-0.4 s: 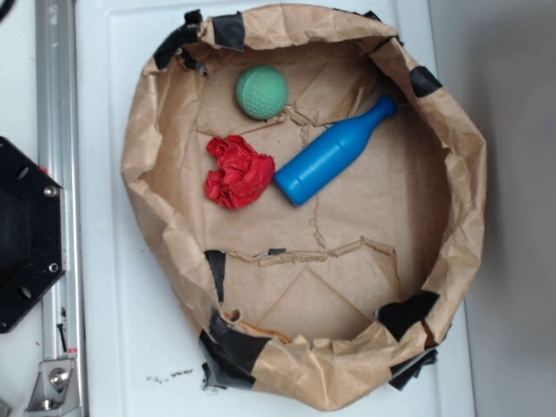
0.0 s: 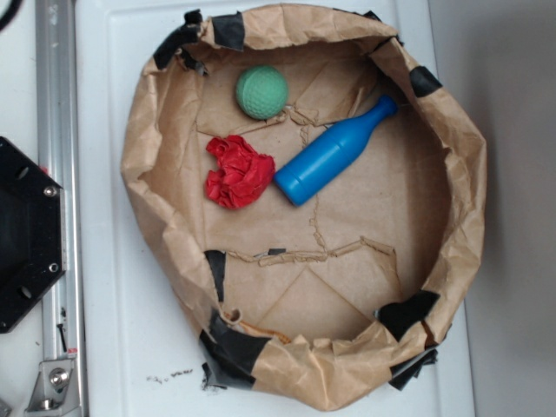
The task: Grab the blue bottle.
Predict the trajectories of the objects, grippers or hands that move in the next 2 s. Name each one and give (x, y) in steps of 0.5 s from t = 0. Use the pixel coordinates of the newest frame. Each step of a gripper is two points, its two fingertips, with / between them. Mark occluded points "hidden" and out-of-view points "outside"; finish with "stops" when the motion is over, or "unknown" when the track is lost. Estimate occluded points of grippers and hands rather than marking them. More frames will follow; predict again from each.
blue plastic bottle: (332, 154) (332, 154) (332, 154) (359, 170) (356, 149)
robot's right gripper: outside (171, 99)/(200, 206) (266, 101)/(301, 171) (318, 147)/(352, 211) (303, 122)/(334, 180)

